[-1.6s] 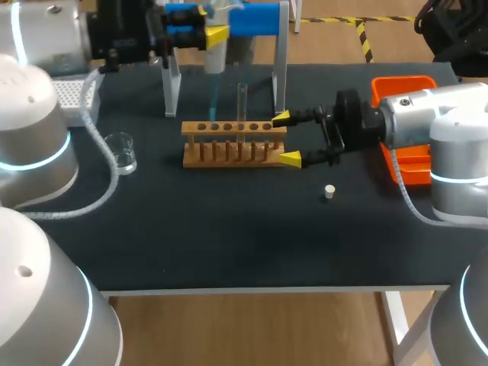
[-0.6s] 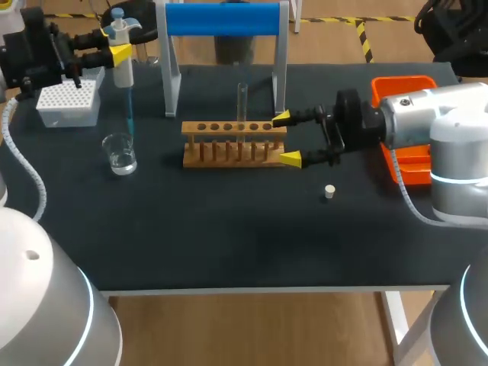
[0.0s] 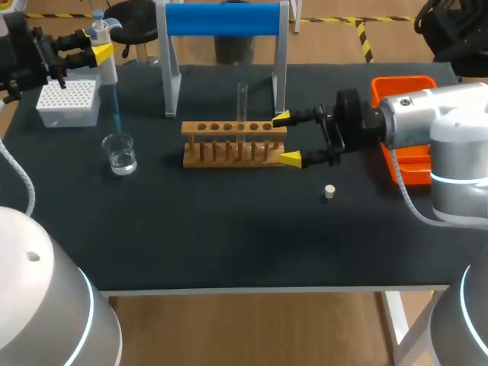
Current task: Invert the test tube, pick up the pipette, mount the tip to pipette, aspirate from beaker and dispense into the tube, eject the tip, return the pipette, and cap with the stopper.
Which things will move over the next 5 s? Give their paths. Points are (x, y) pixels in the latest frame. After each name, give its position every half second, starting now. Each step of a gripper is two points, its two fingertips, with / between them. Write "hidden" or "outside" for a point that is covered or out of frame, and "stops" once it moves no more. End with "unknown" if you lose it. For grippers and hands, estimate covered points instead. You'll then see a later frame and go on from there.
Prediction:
robot's right gripper: (277, 157)/(270, 126) (277, 157)/(270, 126) (277, 157)/(270, 126) (277, 157)/(270, 126) (273, 158)/(268, 127) (235, 169)/(236, 137) (188, 170)/(192, 138) (160, 170)/(169, 140) (151, 173)/(162, 144) (145, 175)/(158, 146) (146, 176)/(159, 147)

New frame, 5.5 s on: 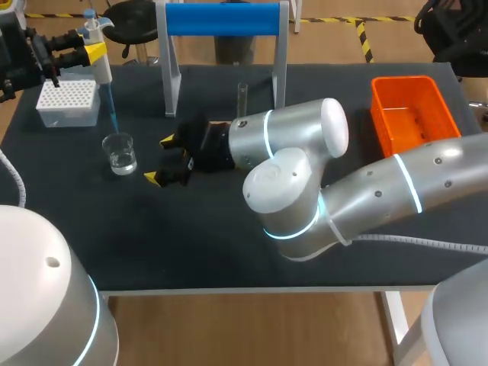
white pipette with blue tip: (100, 56) (103, 60) (105, 69) (107, 78) (109, 84) (109, 91) (109, 94) (108, 98) stops
robot's left gripper: (100, 36)/(104, 43) (106, 40)/(111, 48) (105, 49)/(109, 57) (108, 58)/(113, 66) (109, 66)/(114, 74) (110, 71)/(115, 79) (109, 74)/(114, 81) (109, 79)/(114, 86) stops
robot's right gripper: (145, 176)/(159, 148) (145, 177)/(158, 148) (145, 177)/(158, 148) (145, 177)/(158, 148) (145, 177)/(158, 148) (145, 177)/(158, 148) (145, 177)/(158, 148) (144, 177)/(158, 148) (144, 177)/(158, 148) (144, 177)/(158, 148) (135, 166)/(148, 136)

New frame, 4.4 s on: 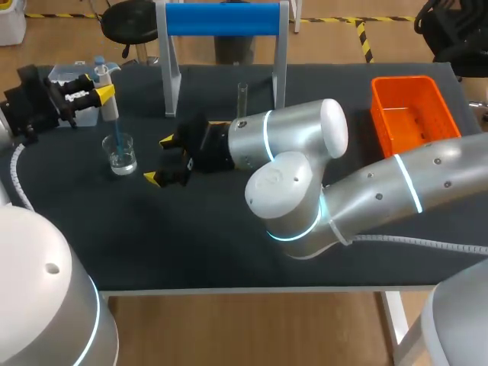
robot's right gripper: (144, 177)/(158, 148) (137, 169)/(150, 139) (129, 152)/(137, 117) (127, 122)/(128, 96) (126, 90)/(126, 89) (117, 71)/(117, 71) (103, 54)/(103, 54) (94, 52)/(94, 52) (87, 55)/(87, 55) (86, 59)/(86, 59) (86, 63)/(86, 63)

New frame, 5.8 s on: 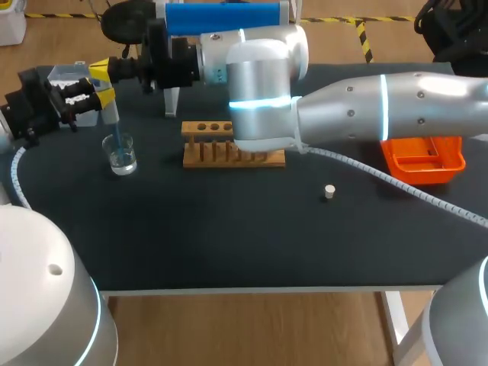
robot's right gripper: (88, 73)/(88, 73) (85, 63)/(85, 63) (90, 49)/(91, 41) (133, 57)/(135, 24) (200, 70)/(202, 37) (252, 83)/(253, 50) (270, 96)/(267, 64) (271, 107)/(268, 76) (264, 112)/(261, 83) (259, 113)/(256, 86) (252, 114)/(249, 88)

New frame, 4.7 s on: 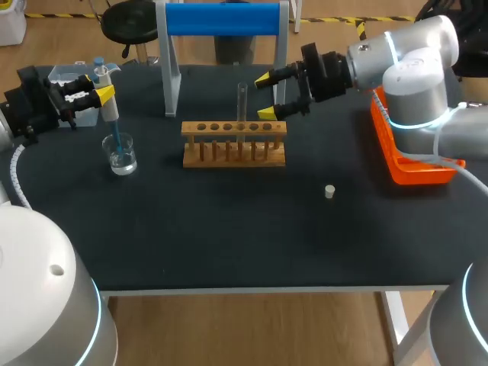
white pipette with blue tip: (108, 98) (108, 98) (108, 98) (108, 98) (108, 98) (108, 98) (108, 98) (108, 98) (108, 97) (112, 89) (128, 64)
robot's left gripper: (108, 79)/(112, 86) (108, 79)/(112, 86) (108, 79)/(112, 86) (108, 79)/(112, 86) (108, 79)/(112, 86) (108, 79)/(112, 86) (108, 79)/(112, 86) (108, 79)/(112, 86) (108, 79)/(112, 86) (108, 71)/(113, 78) (117, 48)/(122, 57)
robot's right gripper: (256, 114)/(253, 88) (248, 114)/(246, 88) (242, 114)/(241, 88) (235, 118)/(234, 90) (232, 120)/(231, 92) (231, 124)/(230, 96) stops

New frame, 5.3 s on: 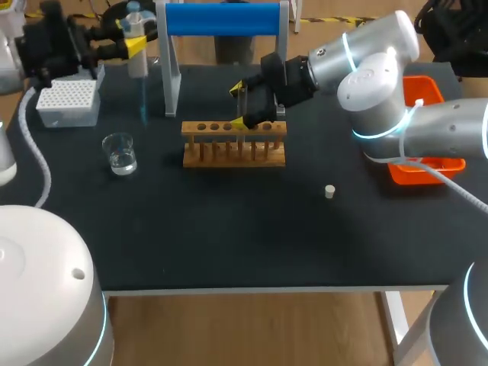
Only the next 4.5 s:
white pipette with blue tip: (137, 50) (167, 33) (179, 27) (196, 18) (226, 5) (229, 3) (229, 2) (238, 2) (245, 2) (247, 4)
robot's left gripper: (140, 29)/(144, 38) (185, 3)/(188, 11) (187, 2)/(189, 10) outside/(206, 3) outside outside outside outside outside outside

